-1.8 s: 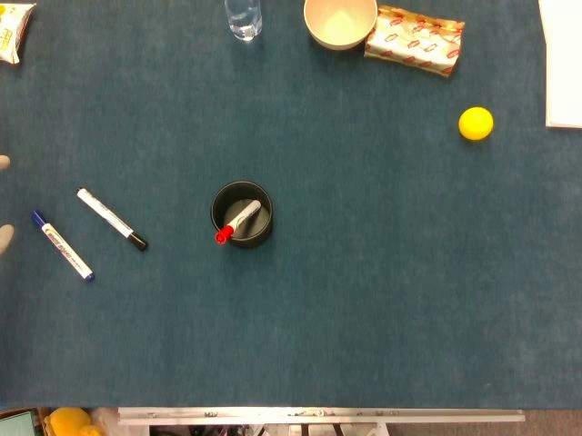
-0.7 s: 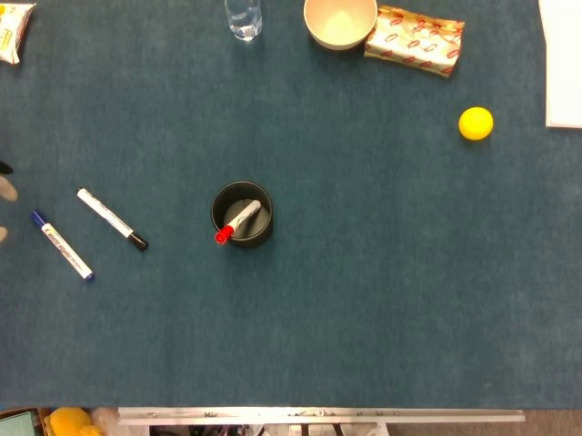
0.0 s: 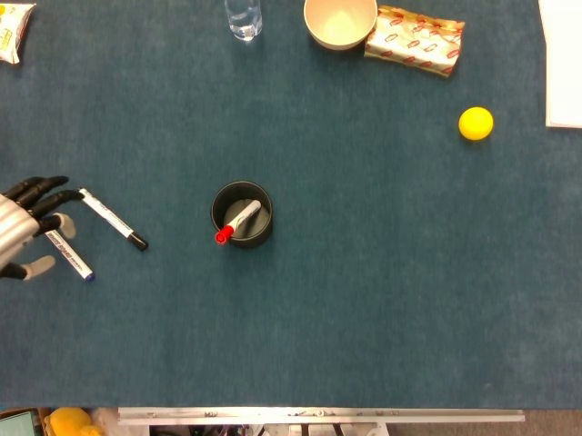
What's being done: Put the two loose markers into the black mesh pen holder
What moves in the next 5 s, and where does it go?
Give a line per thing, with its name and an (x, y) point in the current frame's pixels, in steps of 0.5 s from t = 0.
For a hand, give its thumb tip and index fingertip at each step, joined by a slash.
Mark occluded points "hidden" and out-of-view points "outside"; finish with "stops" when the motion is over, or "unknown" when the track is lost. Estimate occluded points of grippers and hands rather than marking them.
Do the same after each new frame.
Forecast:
blue-capped white marker: (63, 246) (63, 246) (63, 246) (63, 246) (62, 246) (60, 250) (60, 251) (61, 250) (63, 239) (99, 233) (162, 234)
five-fingered robot hand: (52, 260)/(71, 235) (62, 257)/(81, 237) (61, 269)/(80, 250) (64, 270)/(81, 252) (67, 271)/(80, 254) (67, 271)/(77, 256) (69, 271)/(76, 259) (71, 269)/(77, 257) (73, 259)/(77, 246) (106, 252)/(108, 237) (165, 251)/(168, 234)

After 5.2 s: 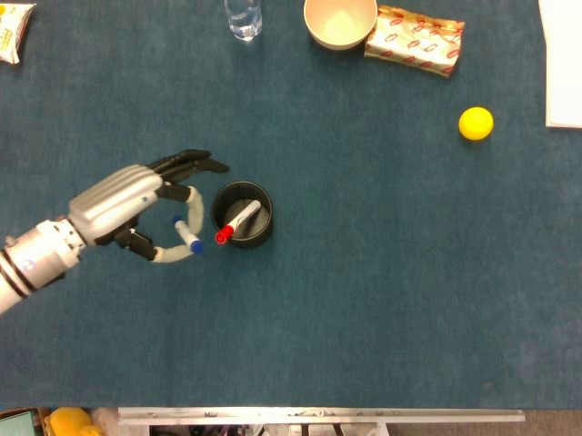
blue-capped white marker: (187, 234) (221, 225) (239, 217) (256, 210) stops
five-fingered robot hand: (191, 250)/(194, 233) (225, 237)/(228, 220) (242, 227)/(252, 204) (223, 218)/(252, 161) (150, 201)/(167, 175) (108, 217)/(126, 199) (116, 236)/(139, 219) (116, 238)/(138, 222) (120, 240)/(139, 226) (125, 241)/(138, 231) (127, 243)/(138, 233)

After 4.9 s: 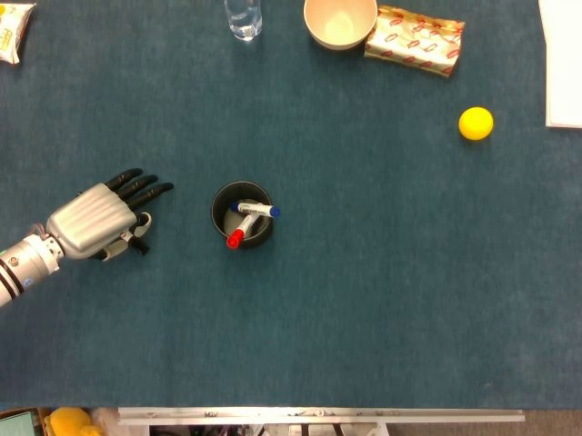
black-capped white marker: (112, 223) (116, 220) (121, 205) (165, 205) (205, 205) (232, 208) (245, 211) stops
five-fingered robot hand: (126, 243)/(137, 234) (130, 239)/(140, 229) (132, 221)/(140, 210) (173, 218)/(181, 205) (210, 215)/(219, 201) (237, 215)/(246, 201) (251, 218)/(259, 205) (233, 210)/(261, 170) (144, 185)/(167, 132) (45, 190)/(49, 130) (6, 215)/(3, 156)

